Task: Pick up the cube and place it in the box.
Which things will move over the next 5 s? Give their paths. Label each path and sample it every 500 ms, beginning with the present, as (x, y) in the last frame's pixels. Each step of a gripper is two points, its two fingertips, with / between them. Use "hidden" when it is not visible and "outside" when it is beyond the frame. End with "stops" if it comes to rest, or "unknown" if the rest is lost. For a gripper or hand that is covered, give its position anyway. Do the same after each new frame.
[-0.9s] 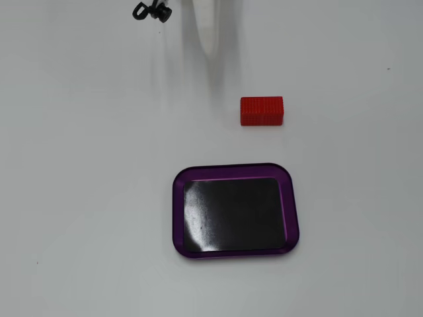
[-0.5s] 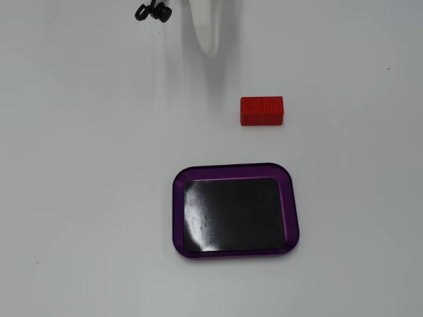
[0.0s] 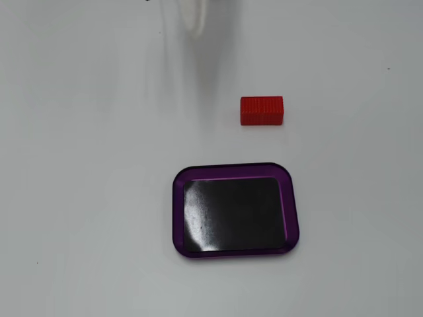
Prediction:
red studded block: (262, 111) (262, 111) (262, 111) (262, 111) (262, 104) (281, 63) (208, 75) (219, 150) (254, 172) (260, 178) (262, 216)
white robot gripper: (190, 30)/(196, 36) (215, 67)/(217, 59) (240, 105)/(239, 81) (262, 137)/(256, 100) (259, 123)/(257, 101) (277, 79)/(272, 70) (199, 86)/(201, 85) (213, 162)/(213, 148) (251, 186)/(248, 168) (257, 185)/(254, 167) (259, 188)/(254, 167)

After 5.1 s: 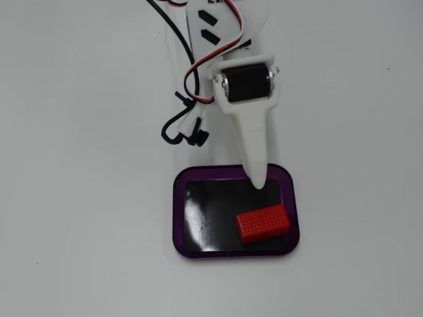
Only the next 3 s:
white robot gripper: (259, 188)/(254, 167) (267, 104)/(256, 104) (236, 22)/(235, 26) (236, 42)/(238, 46) (235, 50)/(238, 54) (207, 54)/(212, 58) (187, 56)/(192, 60)

